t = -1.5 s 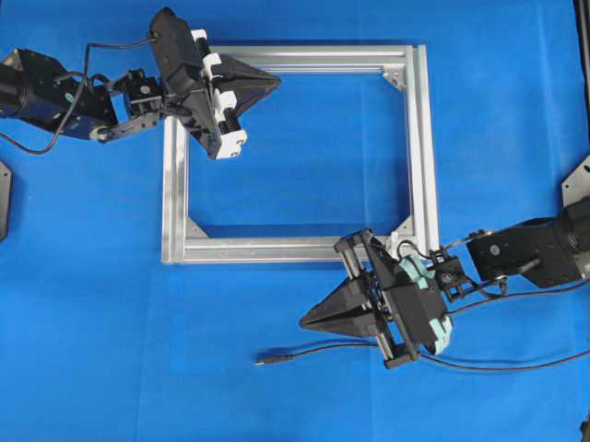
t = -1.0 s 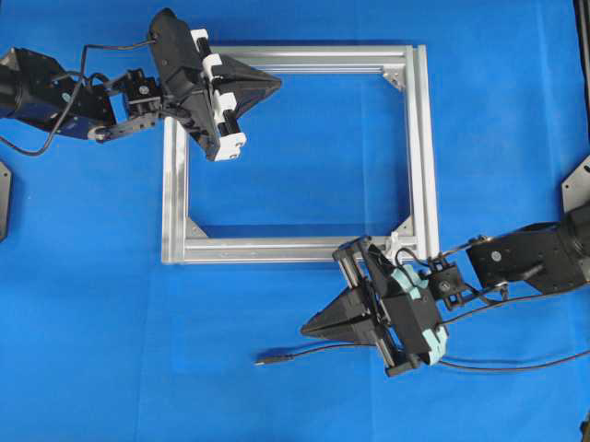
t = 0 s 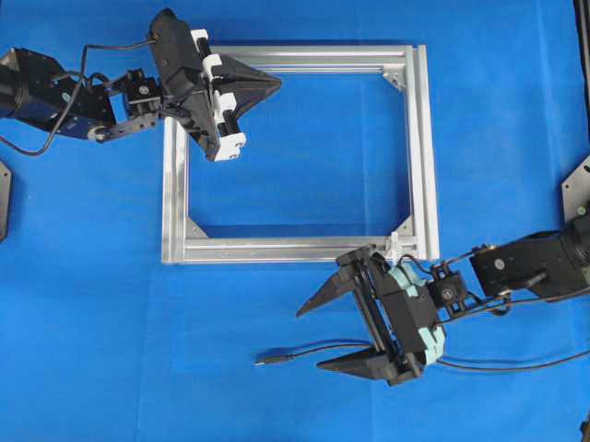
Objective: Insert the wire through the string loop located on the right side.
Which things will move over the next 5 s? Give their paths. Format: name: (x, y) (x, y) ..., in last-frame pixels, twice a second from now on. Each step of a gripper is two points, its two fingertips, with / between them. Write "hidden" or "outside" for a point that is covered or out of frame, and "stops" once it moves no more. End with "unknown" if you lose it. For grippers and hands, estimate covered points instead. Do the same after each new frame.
black wire with plug: (420, 356) (420, 356) (420, 356) (420, 352) (420, 351) (419, 350) (419, 350) (419, 350) (422, 348) (445, 331) (485, 299)
robot's right gripper: (315, 375)/(292, 311) (309, 378)/(294, 317) (303, 382)/(291, 324) (298, 351)/(298, 349) (298, 352)/(298, 350) (303, 361)/(303, 359) (304, 361)/(304, 359) (304, 361)/(304, 359) (304, 361)/(304, 359) (347, 346)/(346, 344) (437, 308)/(436, 307)

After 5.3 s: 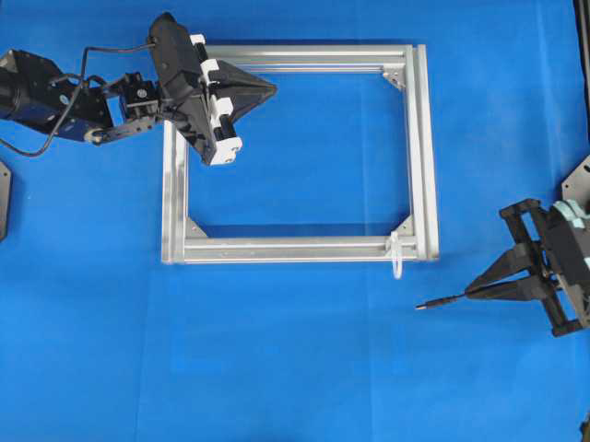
black wire with plug: (501, 289) (499, 272) (498, 257) (498, 249) (498, 249) (498, 249) (497, 249) (491, 250) (479, 253) (474, 255) (474, 255)
robot's left gripper: (269, 91)/(270, 95) (269, 91)/(270, 95) (269, 91)/(271, 95) (269, 92)/(271, 96) (270, 92)/(271, 95) (270, 92)/(271, 95) (270, 92)/(271, 95) (273, 91)/(274, 95) (273, 91)/(274, 95) (275, 98)/(276, 102) (285, 188)/(286, 192)
robot's right gripper: (467, 297)/(466, 296) (468, 292)/(467, 290) (456, 255)/(456, 253) (456, 253)/(456, 251) (456, 252)/(455, 251) (456, 252)/(456, 251) (456, 252)/(455, 251) (445, 251)/(444, 250) (407, 252)/(407, 251) (402, 251)/(401, 249) (401, 251)/(401, 249)

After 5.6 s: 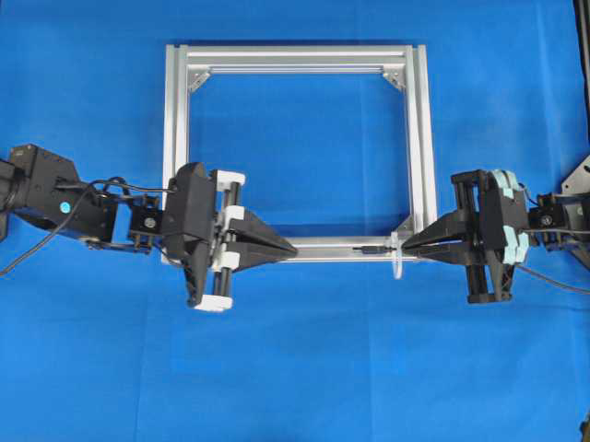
black wire with plug: (474, 255) (474, 255) (474, 255) (474, 255) (474, 255) (474, 255) (474, 255) (474, 255) (474, 257) (467, 259) (427, 264)
robot's left gripper: (288, 251)/(288, 256) (361, 258)/(361, 262) (379, 258)/(378, 262) (379, 227)/(377, 291) (373, 227)/(373, 284) (374, 229)/(374, 285) (370, 230)/(369, 286) (370, 245)/(369, 270) (370, 253)/(370, 262) (366, 255)/(366, 264) (286, 243)/(286, 252)
robot's right gripper: (401, 251)/(401, 249) (400, 251)/(400, 249) (400, 251)/(400, 249) (400, 251)/(400, 249) (400, 251)/(400, 249) (400, 251)/(400, 249) (400, 251)/(400, 249) (401, 251)/(401, 250) (402, 257)/(402, 250) (406, 286)/(401, 224) (407, 287)/(402, 225)

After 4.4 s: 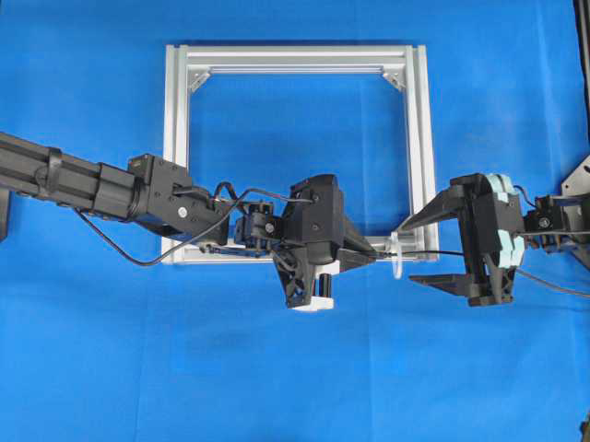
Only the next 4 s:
black wire with plug: (474, 258) (434, 263) (394, 263) (363, 261) (356, 260) (359, 257) stops
robot's left gripper: (369, 255)/(368, 264) (303, 246)/(302, 254) (207, 237)/(206, 246) (145, 229)/(143, 238) (134, 235)/(133, 244) (137, 216)/(129, 264) (144, 208)/(132, 268) (143, 199)/(129, 262) (143, 197)/(130, 260)
robot's right gripper: (405, 285)/(401, 224) (406, 287)/(401, 225) (408, 287)/(403, 225) (408, 288)/(402, 226) (408, 288)/(403, 226) (405, 288)/(400, 226) (411, 283)/(403, 218) (416, 276)/(408, 208) (416, 276)/(408, 208)

